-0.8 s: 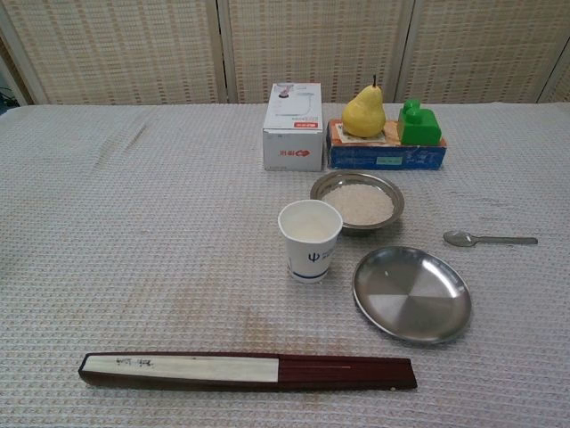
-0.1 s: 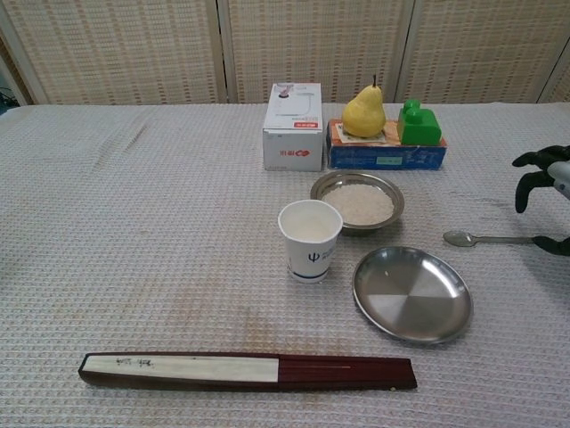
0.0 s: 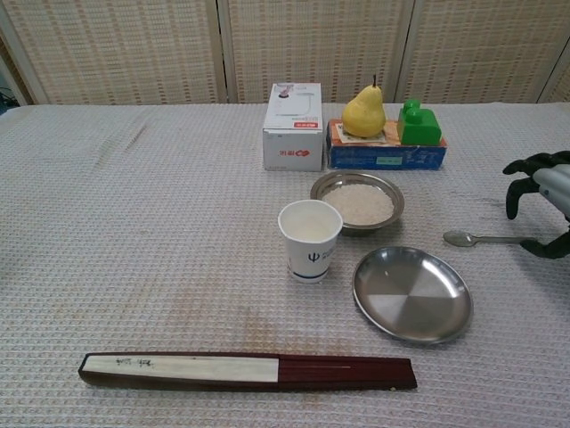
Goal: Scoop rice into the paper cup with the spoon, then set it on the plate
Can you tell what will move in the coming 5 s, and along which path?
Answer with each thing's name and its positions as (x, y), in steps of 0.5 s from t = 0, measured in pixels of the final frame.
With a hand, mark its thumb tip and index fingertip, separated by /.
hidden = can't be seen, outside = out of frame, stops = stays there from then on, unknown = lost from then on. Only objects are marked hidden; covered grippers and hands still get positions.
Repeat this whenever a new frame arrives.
small metal spoon: (485, 239) (485, 239) (485, 239) (486, 240) (486, 240) (482, 236) (475, 228) (472, 181) (410, 172) (378, 181) (369, 195)
right robot hand: (521, 243)/(511, 217) (508, 244)/(502, 226) (497, 245)/(494, 233) (492, 247)/(491, 236) (491, 246)/(490, 236) (488, 243)/(487, 233) (483, 235)/(483, 224) (480, 187)/(479, 176) (423, 172)/(417, 163) (391, 180)/(382, 172) (380, 195)/(373, 186)

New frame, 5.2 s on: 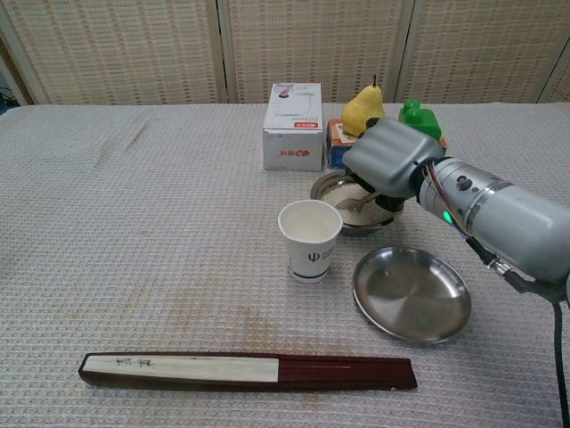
small metal spoon: (367, 198) (378, 195) (386, 193) (363, 180) (345, 185) (336, 192) (317, 195) (320, 195) (365, 186) (426, 203) (412, 284)
right robot hand: (378, 200)/(370, 190) (388, 198)/(385, 188) (394, 199)/(392, 189) (371, 185)/(369, 175) (356, 189)/(351, 178) (350, 190)/(342, 180) (334, 188)/(323, 181) (336, 189)/(325, 180) (380, 186)/(372, 176) (437, 211)/(435, 198) (424, 289)/(417, 277)

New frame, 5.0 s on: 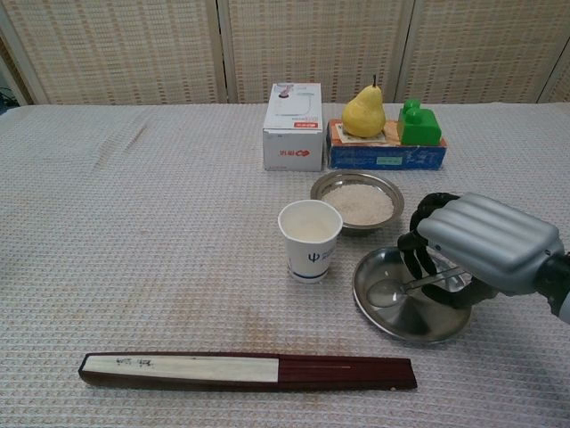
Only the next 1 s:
small metal spoon: (412, 284) (422, 300) (422, 300)
right robot hand: (424, 289)/(417, 277) (434, 292)/(415, 279) (484, 257)/(447, 188)

